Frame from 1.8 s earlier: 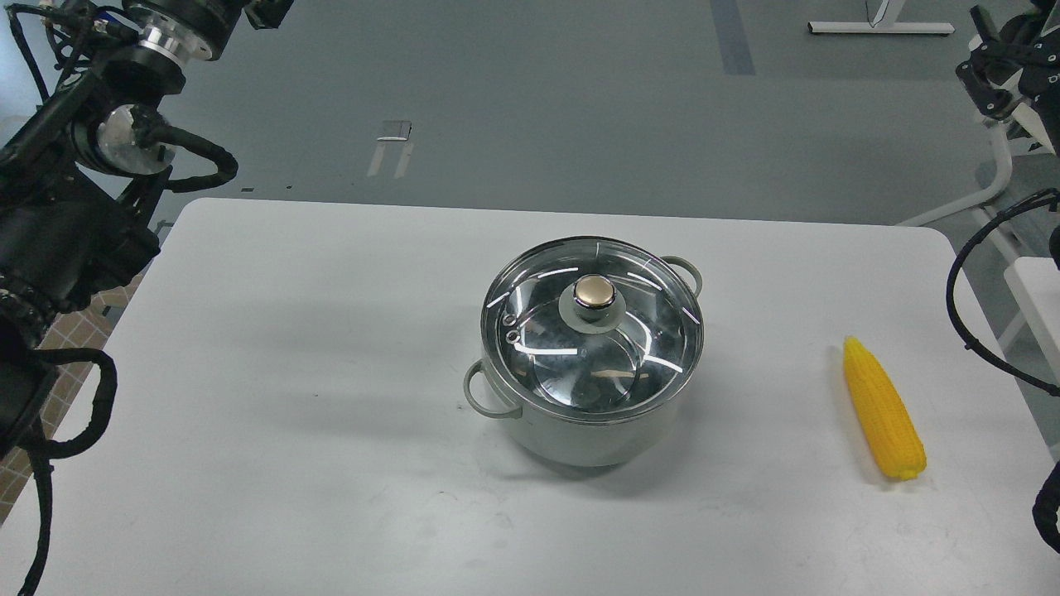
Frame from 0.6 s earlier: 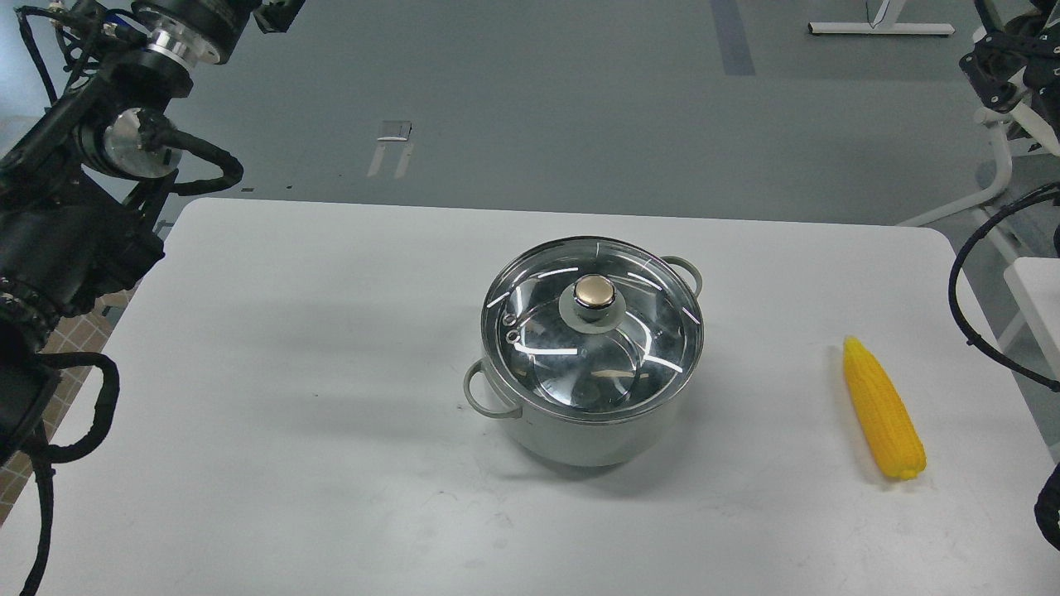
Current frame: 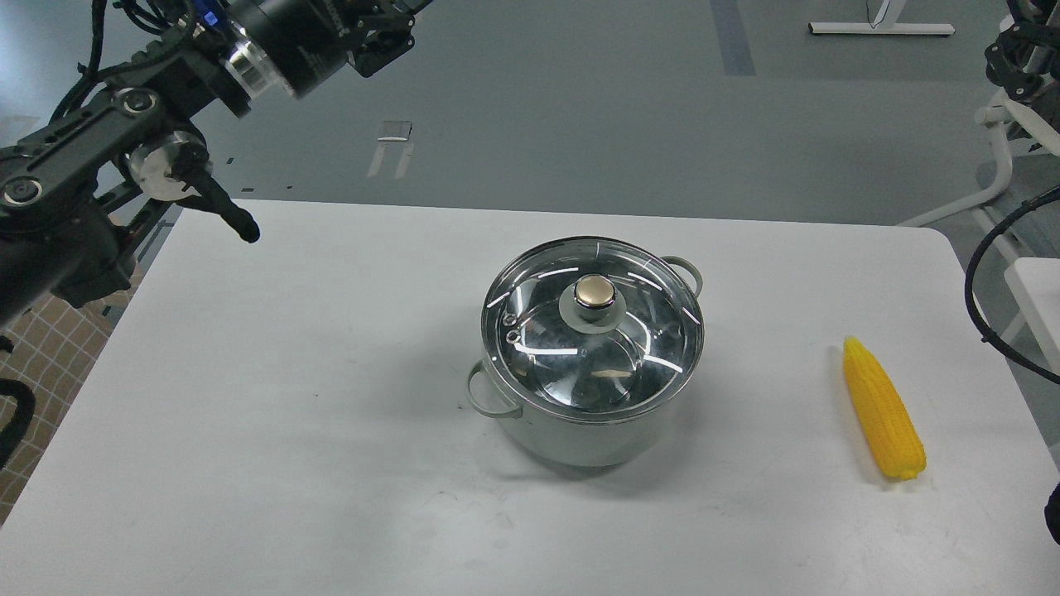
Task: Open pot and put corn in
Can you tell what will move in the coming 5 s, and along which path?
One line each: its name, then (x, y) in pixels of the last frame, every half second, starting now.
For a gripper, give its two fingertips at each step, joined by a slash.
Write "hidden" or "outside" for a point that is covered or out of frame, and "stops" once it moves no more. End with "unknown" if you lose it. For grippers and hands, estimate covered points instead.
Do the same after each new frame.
glass pot lid with brass knob: (593, 326) (593, 326) (593, 326) (593, 326) (593, 325) (516, 308) (385, 281) (277, 274) (241, 336) (246, 353) (254, 365)
robot's left gripper: outside (609, 174)/(564, 136) (606, 295)/(578, 239) (609, 319)/(583, 265) (610, 316)/(590, 276) (606, 304)/(593, 279) (534, 213)/(519, 187) (271, 249)/(250, 234) (250, 307)/(229, 298) (257, 326)/(230, 315) (263, 342)/(218, 323)
robot's right gripper: outside outside/(1049, 16) outside/(1050, 41) outside/(1047, 50) outside/(1051, 47) outside/(1051, 49) outside/(1050, 53) outside/(1045, 60) outside/(1041, 79) outside/(1031, 85) outside/(1032, 90)

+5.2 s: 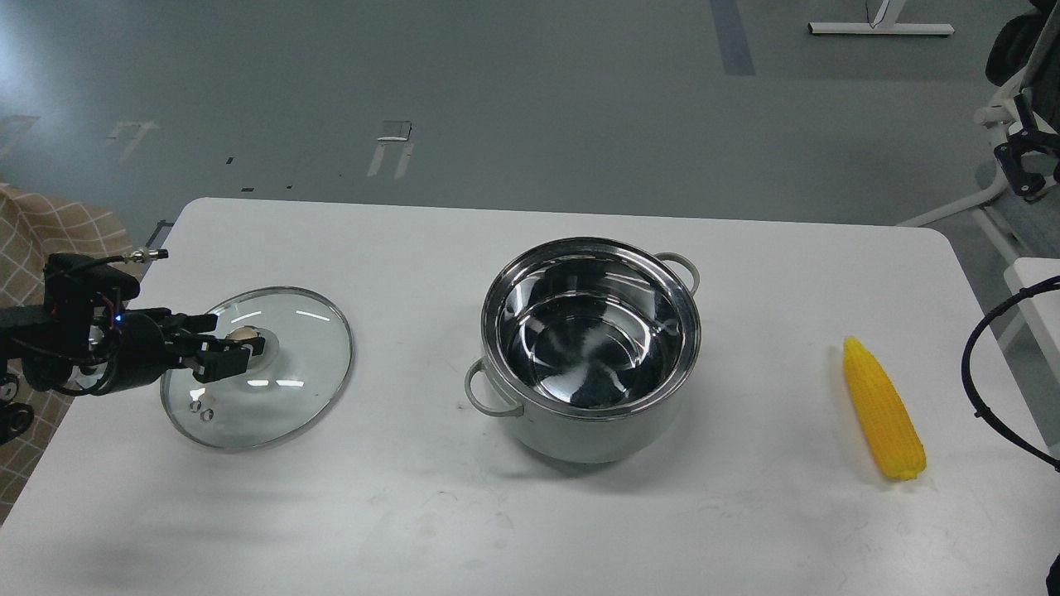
yellow corn cob: (884, 411) (884, 411) (884, 411) (884, 411) (881, 409) (876, 407) (741, 274) (623, 262) (609, 306) (604, 346) (603, 347)
robot's left gripper: (265, 341)/(218, 321) outside/(197, 32) outside outside outside outside outside outside stops
robot's right gripper: outside/(1032, 91) outside (974, 129)/(1014, 175) (853, 341)/(920, 346) (849, 387)/(900, 386) (860, 396)/(860, 396) (846, 208)/(846, 208) (596, 261)/(596, 261) (589, 297)/(621, 287) (577, 299)/(633, 281) (612, 47)/(665, 72)

